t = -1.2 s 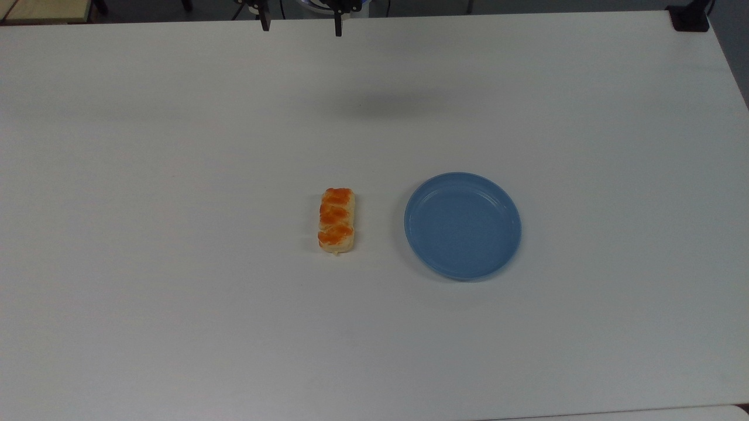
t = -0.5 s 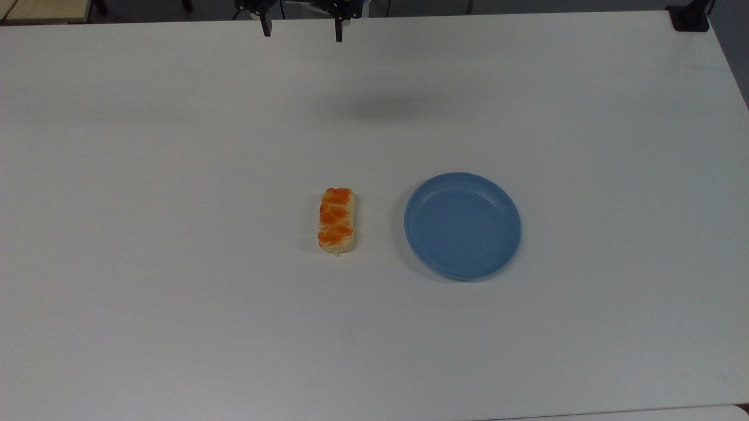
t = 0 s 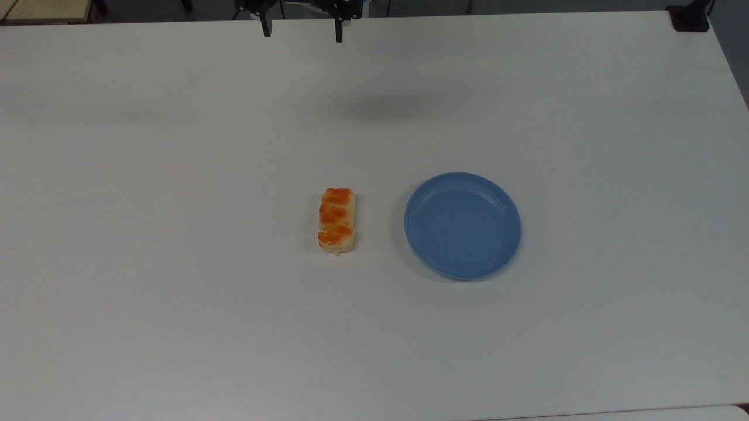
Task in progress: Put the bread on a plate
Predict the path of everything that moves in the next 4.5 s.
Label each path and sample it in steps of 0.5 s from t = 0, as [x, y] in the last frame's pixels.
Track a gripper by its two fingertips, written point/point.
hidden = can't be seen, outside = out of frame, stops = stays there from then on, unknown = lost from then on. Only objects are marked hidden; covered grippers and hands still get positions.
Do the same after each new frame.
golden bread loaf: [337, 220] [337, 220] [337, 220] [337, 220] [337, 220] [340, 220] [368, 216] [429, 211] [455, 223] [454, 229]
gripper: [272, 32]/[336, 37] [274, 51]/[337, 56] [291, 139]/[349, 143] [305, 203]/[357, 206] [312, 217]/[361, 220] [318, 224]/[350, 225] [350, 215]/[376, 216] [420, 208]/[448, 210] [433, 225]/[472, 230] [417, 209]/[471, 217]

